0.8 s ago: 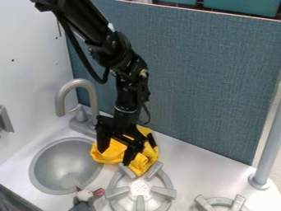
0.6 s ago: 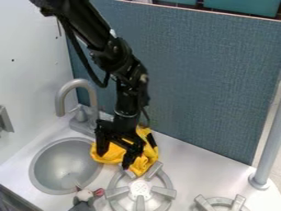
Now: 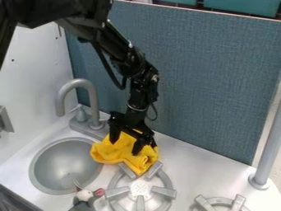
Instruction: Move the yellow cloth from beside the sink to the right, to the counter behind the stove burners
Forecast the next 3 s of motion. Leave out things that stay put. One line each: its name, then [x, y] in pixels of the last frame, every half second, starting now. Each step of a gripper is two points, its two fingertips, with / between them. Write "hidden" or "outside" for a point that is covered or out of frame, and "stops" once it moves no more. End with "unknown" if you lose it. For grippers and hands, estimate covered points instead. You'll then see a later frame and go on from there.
yellow cloth: [128, 151] [130, 150] [144, 150] [158, 150] [171, 150] [187, 159] [195, 164]
black robot gripper: [112, 143]/[134, 155] [113, 146]/[134, 157] [130, 147]/[151, 156] [146, 148]/[168, 155] [162, 149]/[184, 155] [180, 159]/[203, 168] [186, 154]/[209, 166]

